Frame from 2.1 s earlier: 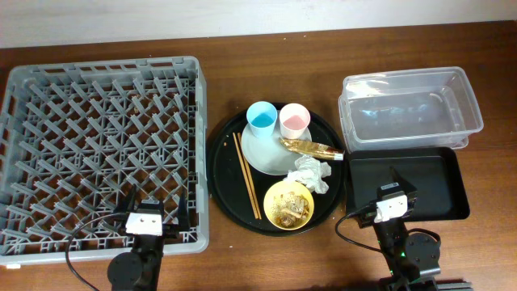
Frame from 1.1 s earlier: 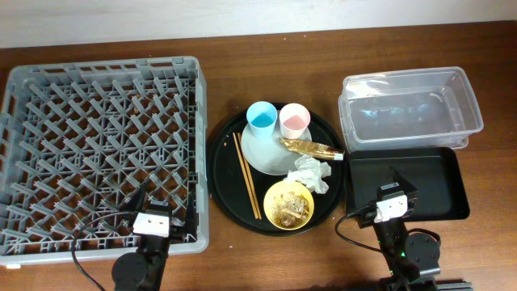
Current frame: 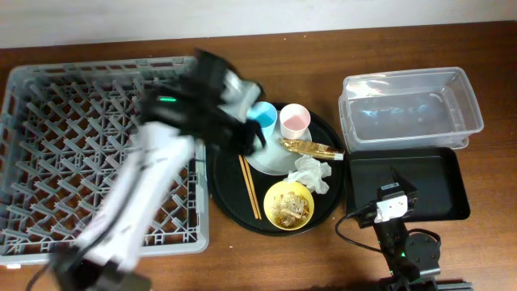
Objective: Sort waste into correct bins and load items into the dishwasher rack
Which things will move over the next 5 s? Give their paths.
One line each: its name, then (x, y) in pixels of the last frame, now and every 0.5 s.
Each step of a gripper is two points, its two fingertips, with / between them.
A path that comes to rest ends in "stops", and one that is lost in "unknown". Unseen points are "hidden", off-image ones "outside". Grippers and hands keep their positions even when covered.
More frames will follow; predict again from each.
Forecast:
wooden chopstick: (246, 176) (246, 176) (246, 176) (222, 165) (176, 134) (164, 143) (165, 151) stops
robot's left gripper: (246, 140)/(260, 144) (235, 176)/(241, 175) (237, 184)/(245, 182) (239, 184)/(239, 184) (167, 139)/(167, 139) (159, 144)/(164, 145) (201, 132)/(239, 140) (243, 182)/(256, 180) (246, 185)/(255, 184) (205, 146)/(205, 146) (250, 191)/(273, 190)

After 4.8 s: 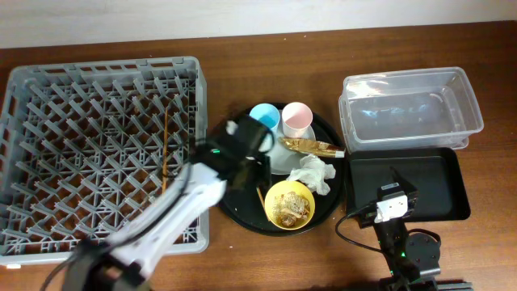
wooden chopstick: (254, 179) (254, 179) (254, 179) (254, 179) (207, 150) (183, 145) (186, 155) stops
robot's left gripper: (237, 175)/(264, 174) (253, 186)/(275, 184) (260, 181)/(267, 180) (246, 179)/(259, 178) (232, 159)/(232, 159) (180, 148)/(180, 148) (165, 139)/(193, 136) (170, 151)/(213, 147) stops
robot's right gripper: (348, 181)/(390, 169) (348, 181)/(390, 169) (348, 181)/(390, 169) (348, 181)/(390, 169) (348, 181)/(390, 169) (348, 181)/(390, 169) (348, 181)/(390, 169) (354, 181)/(397, 166) (300, 195)/(325, 193) (258, 212)/(269, 207) (266, 220)/(276, 216)

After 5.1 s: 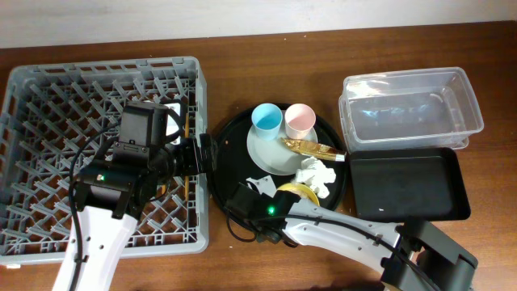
yellow bowl: (295, 208) (348, 177) (398, 165) (383, 166) (304, 193) (268, 209) stops
food scraps: (295, 209) (346, 184) (408, 181) (405, 191) stops
crumpled white napkin: (315, 176) (314, 179) (314, 179) (314, 179) (314, 179) (314, 179) (314, 180) (376, 127) (394, 117) (396, 120) (396, 120)
robot's right gripper: (272, 220)/(274, 219) (322, 176)/(322, 176) (399, 158)/(399, 158) (408, 154)/(408, 154) (299, 184)/(299, 184) (250, 218)/(263, 212) (296, 187)/(331, 184) (365, 110)/(366, 110) (323, 129)/(356, 132) (317, 166)/(330, 142) (326, 161)/(326, 161)

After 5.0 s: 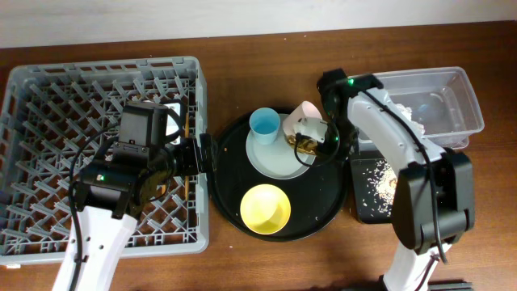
gold wrapper: (313, 146) (385, 103) (370, 112) stops
blue cup: (264, 125) (264, 125) (264, 125) (264, 127) hidden (160, 89) (159, 96) (157, 109) (155, 121) stops
pink cup: (301, 120) (304, 148) (293, 136) (291, 135) (291, 134) (290, 133) (289, 134) (289, 135) (288, 136) (279, 140) (273, 131)
robot's left gripper: (171, 151)/(214, 147) (171, 151)/(214, 147) (177, 148)/(217, 145) (286, 113)/(299, 118) (272, 133)/(272, 133) (159, 61)/(159, 61) (166, 92)/(166, 92) (103, 79)/(125, 60) (272, 137)/(308, 152) (270, 151)/(283, 156) (254, 145)/(273, 157)
robot's right gripper: (326, 161)/(326, 161) (382, 96)/(419, 97) stops

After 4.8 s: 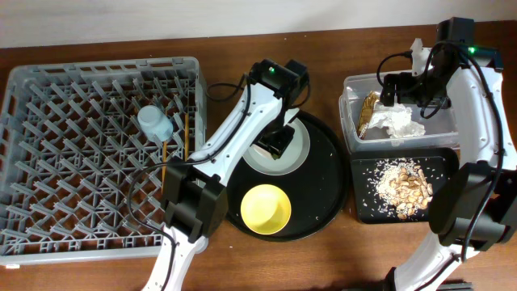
pink cup: (271, 139) (276, 119) (283, 136) (292, 145) (289, 150) (284, 149) (282, 144) (280, 138) (283, 126) (299, 101) (293, 97)
robot's left gripper: (255, 146)/(275, 157) (243, 119)/(264, 137) (221, 115)/(257, 129) (197, 113)/(235, 122) (197, 115)/(234, 124) (197, 115)/(234, 124) (197, 116)/(234, 125) (197, 116)/(234, 125) (197, 116)/(234, 125) (241, 103)/(255, 108) (280, 94)/(289, 105)
robot's right gripper: (382, 99)/(419, 101) (353, 80)/(353, 82) (300, 146)/(316, 139) (268, 118)/(294, 104) (296, 133)/(311, 123) (290, 146)/(298, 138) (292, 141)/(304, 132) (288, 155)/(291, 153) (278, 132)/(285, 129) (315, 98)/(315, 98) (301, 106)/(301, 106)

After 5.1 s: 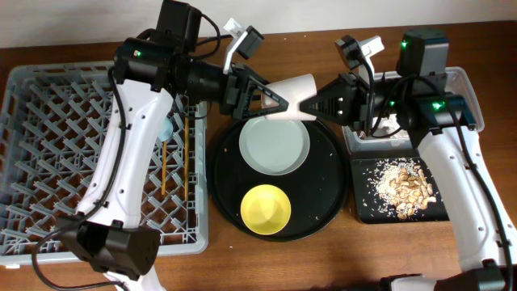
pink cup: (291, 98) (292, 86) (248, 107) (138, 158) (149, 167) (153, 167) stops
pale grey plate: (275, 143) (275, 143) (275, 143) (275, 143) (275, 143) (275, 143) (275, 143) (275, 143) (275, 143) (273, 143) (189, 82)
robot's left gripper: (280, 93)/(288, 106) (284, 88)/(286, 105) (279, 86)/(281, 98) (125, 157)/(151, 150) (123, 172)/(163, 160) (138, 159)/(138, 159) (151, 162)/(151, 162) (148, 140)/(186, 127) (314, 137)/(331, 145) (306, 155)/(306, 155) (174, 58)/(174, 58)
robot's right gripper: (301, 106)/(301, 106) (303, 96)/(303, 95) (300, 100)/(296, 89) (328, 89)/(323, 72) (328, 89)/(323, 72) (328, 89)/(323, 72) (328, 89)/(323, 72) (330, 84)/(326, 67) (503, 48)/(497, 52) stops

